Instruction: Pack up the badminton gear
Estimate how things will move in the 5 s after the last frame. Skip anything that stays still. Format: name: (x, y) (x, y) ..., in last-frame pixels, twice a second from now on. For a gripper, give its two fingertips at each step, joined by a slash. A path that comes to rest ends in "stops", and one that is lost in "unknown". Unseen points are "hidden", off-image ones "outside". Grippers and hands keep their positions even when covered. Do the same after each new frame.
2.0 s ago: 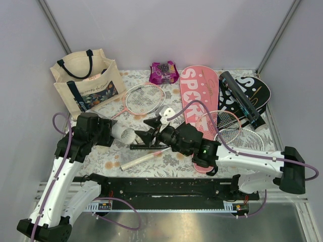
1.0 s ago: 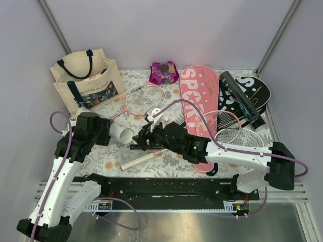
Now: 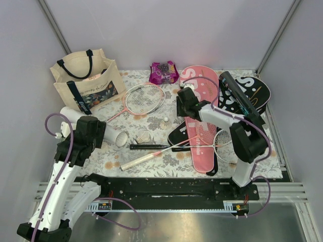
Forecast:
white shuttlecock tube: (94, 126) (93, 127) (94, 128) (94, 128) (94, 128) (94, 128) (99, 126) (105, 125) (107, 125) (108, 126) (108, 128)
clear round tube lid: (166, 96) (166, 96) (166, 96) (166, 96) (166, 96) (166, 96) (170, 99) (163, 127) (161, 133) (148, 136) (136, 139)
robot's left gripper: (101, 136)/(104, 123) (101, 137)/(103, 125) (101, 138)/(104, 125) (101, 138)/(104, 125) (101, 138)/(104, 125) (101, 138)/(104, 125) (106, 134)/(108, 122) (111, 134)/(112, 121) (113, 134)/(114, 121) (115, 135)/(116, 122) (115, 137)/(117, 124)
robot's right gripper: (179, 112)/(185, 112) (173, 110)/(178, 110) (171, 112)/(175, 112) (170, 112)/(174, 112) (168, 112)/(172, 112) (172, 113)/(172, 113) (172, 103)/(172, 103) (158, 136)/(158, 136) (158, 141)/(158, 141) (146, 147)/(146, 147) (136, 149)/(136, 149)

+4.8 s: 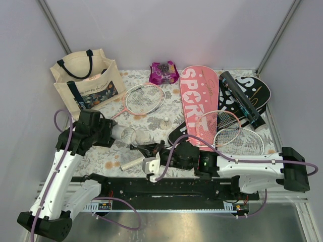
clear round tube lid: (139, 138) (130, 140) (129, 141) (128, 141) (127, 141) (127, 142) stops
robot's right gripper: (137, 147)/(137, 147) (133, 150)/(133, 150) (131, 150)/(131, 150) (130, 149)/(130, 149) (130, 150)/(129, 148) (129, 150)/(128, 146) (130, 149)/(128, 144) (128, 148)/(126, 141) (128, 149)/(126, 142) (127, 150)/(125, 143) (125, 148)/(123, 141)

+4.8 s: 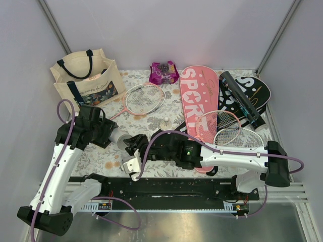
white shuttlecock tube: (108, 129) (111, 128) (115, 122) (117, 116) (116, 113) (117, 112) (123, 115) (137, 126) (143, 133) (147, 137) (150, 136)
clear round tube lid: (124, 142) (125, 143) (126, 142) (127, 142) (126, 142) (125, 143) (126, 150) (124, 160) (121, 165) (119, 168) (121, 162)
robot's left gripper: (111, 139)/(117, 127) (112, 137)/(117, 125) (118, 133)/(123, 121) (120, 128)/(125, 117) (119, 124)/(124, 114) (119, 126)/(125, 117) (122, 130)/(130, 123) (134, 136)/(141, 130) (136, 144)/(143, 139) (139, 147)/(146, 143) (141, 147)/(147, 143)
robot's right gripper: (125, 148)/(123, 141) (123, 150)/(121, 143) (124, 151)/(123, 144) (127, 153)/(125, 146) (122, 152)/(121, 144) (126, 155)/(125, 144) (140, 133)/(146, 120) (152, 135)/(156, 116) (149, 137)/(147, 120) (150, 142)/(144, 126) (151, 139)/(146, 125)

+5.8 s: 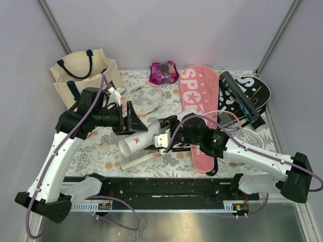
white shuttlecock tube: (157, 132) (158, 130) (160, 127) (163, 119) (172, 93) (177, 79) (178, 85) (180, 92) stops
clear round tube lid: (124, 148) (123, 137) (124, 127) (128, 111) (151, 65) (172, 42) (179, 53) (190, 67) (205, 73) stops
robot's left gripper: (138, 132)/(147, 129) (116, 116)/(125, 115) (117, 121)/(121, 120) (115, 118)/(123, 117) (100, 119)/(119, 117) (94, 129)/(112, 125) (96, 132)/(114, 127) (100, 131)/(118, 126) (102, 128)/(120, 125) stops
robot's right gripper: (160, 135)/(158, 120) (164, 138)/(164, 123) (162, 134)/(164, 120) (164, 134)/(167, 120) (166, 97)/(176, 89) (173, 75)/(184, 76) (171, 82)/(183, 84) (188, 81)/(204, 79) (228, 89)/(244, 82) (235, 101)/(250, 95) (235, 107)/(248, 100)

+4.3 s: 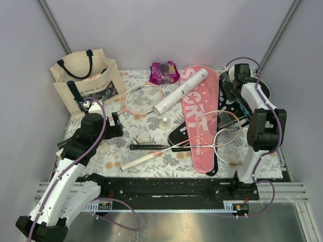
black shuttlecock tube: (242, 100) (242, 100) (242, 100) (235, 79) (191, 87) (175, 110) (168, 126) (163, 133) (162, 132) (158, 126) (152, 117)
robot's left gripper: (103, 128)/(121, 126) (104, 129)/(122, 126) (104, 128)/(122, 126) (110, 124)/(127, 123) (131, 106)/(144, 121) (141, 103)/(145, 122) (150, 107)/(149, 124) (155, 114)/(150, 130) (153, 116)/(150, 129) (139, 115)/(143, 128) (129, 120)/(138, 132)
robot's right gripper: (234, 99)/(249, 92) (234, 105)/(248, 99) (238, 106)/(248, 101) (233, 87)/(245, 81) (186, 96)/(195, 91) (170, 114)/(176, 115) (160, 133)/(165, 135) (159, 144)/(164, 143) (160, 137)/(167, 137) (177, 101)/(185, 102) (185, 93)/(190, 93)

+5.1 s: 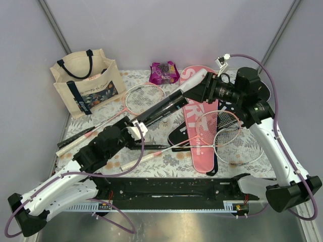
black shuttlecock tube: (151, 116) (150, 115) (150, 114) (138, 108) (123, 101) (116, 100) (111, 100) (116, 104) (127, 113) (137, 126) (142, 133)
white feather shuttlecock: (143, 139) (143, 139) (143, 139) (143, 139) (143, 139) (143, 139) (143, 139) (143, 139) (155, 121) (177, 101) (188, 112)
robot's left gripper: (129, 121)/(138, 132) (129, 122)/(138, 134) (129, 121)/(139, 132) (121, 120)/(131, 130) (104, 118)/(118, 123) (100, 120)/(115, 125) (95, 121)/(111, 125) (102, 124)/(117, 129) (110, 125)/(123, 133) (122, 131)/(131, 143) (125, 132)/(132, 145)
robot's right gripper: (183, 94)/(189, 94) (180, 96)/(180, 96) (189, 85)/(189, 85) (200, 82)/(200, 82) (203, 99)/(204, 100) (171, 111)/(178, 112) (148, 122)/(155, 122) (143, 137)/(146, 137) (152, 122)/(152, 122) (193, 98)/(193, 98) (205, 114)/(205, 114)

